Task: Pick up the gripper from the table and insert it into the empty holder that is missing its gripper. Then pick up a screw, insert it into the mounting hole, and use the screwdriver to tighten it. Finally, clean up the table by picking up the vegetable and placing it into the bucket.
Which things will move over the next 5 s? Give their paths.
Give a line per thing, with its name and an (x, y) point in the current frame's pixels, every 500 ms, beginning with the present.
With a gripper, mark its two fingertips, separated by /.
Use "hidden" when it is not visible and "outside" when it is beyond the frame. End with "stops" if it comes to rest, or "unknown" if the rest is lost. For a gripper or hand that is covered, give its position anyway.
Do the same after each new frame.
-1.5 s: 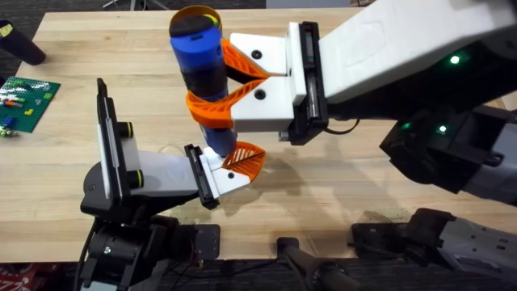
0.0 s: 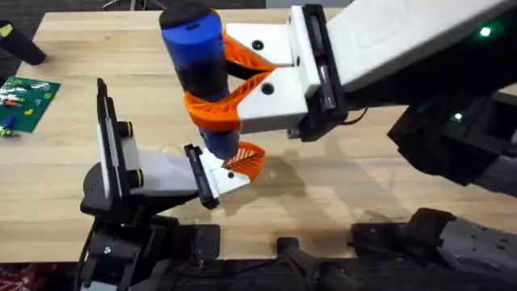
blue and black electric screwdriver: (204, 79) (205, 87) (201, 92) (200, 94) (199, 96) (199, 96) (199, 96) (199, 96) (200, 94) stops
right gripper: (185, 100)/(189, 73) (188, 112)/(191, 82) (184, 120)/(186, 90) (182, 122)/(184, 92) (181, 122)/(184, 93) (181, 122)/(183, 93) (181, 122)/(183, 93) (181, 122)/(183, 93) (183, 118)/(185, 90) (179, 112)/(182, 82) (180, 112)/(183, 84)

